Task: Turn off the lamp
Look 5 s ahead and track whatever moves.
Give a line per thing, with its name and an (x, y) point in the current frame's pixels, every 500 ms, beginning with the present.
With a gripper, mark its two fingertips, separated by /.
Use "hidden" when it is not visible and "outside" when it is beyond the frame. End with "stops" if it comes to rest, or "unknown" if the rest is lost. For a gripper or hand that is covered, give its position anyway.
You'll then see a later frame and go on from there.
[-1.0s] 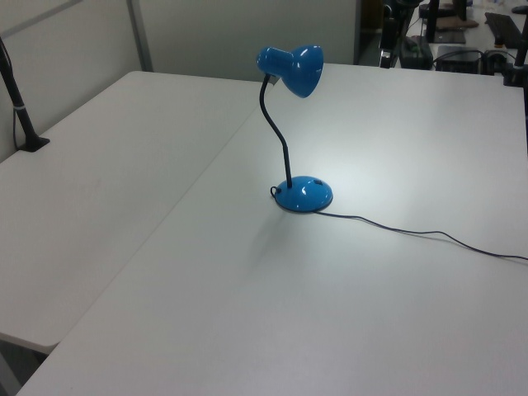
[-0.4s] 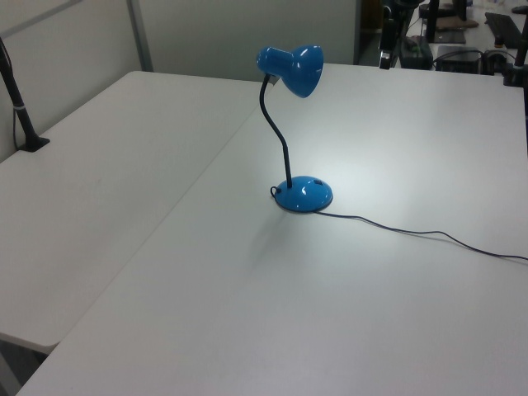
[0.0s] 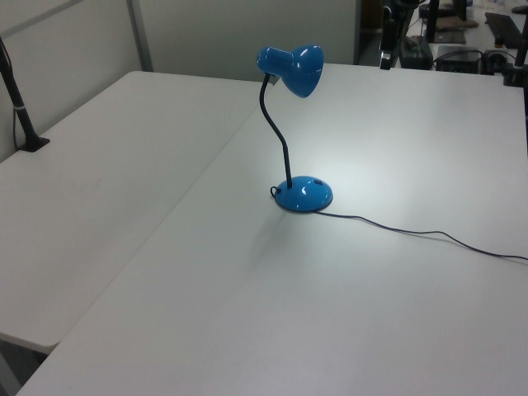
gripper: (394, 56)/(385, 69) (389, 75)/(392, 92) (365, 118)/(366, 126) (337, 156)/(337, 156) (328, 173)/(327, 173) (323, 179)/(323, 179) (322, 181)/(322, 181) stops

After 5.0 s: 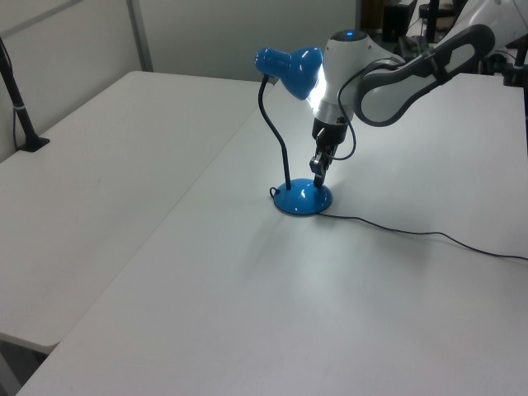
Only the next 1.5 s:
gripper: (319, 183)/(319, 183) (323, 185)/(323, 185) (344, 196)/(344, 196) (392, 155)/(391, 161)

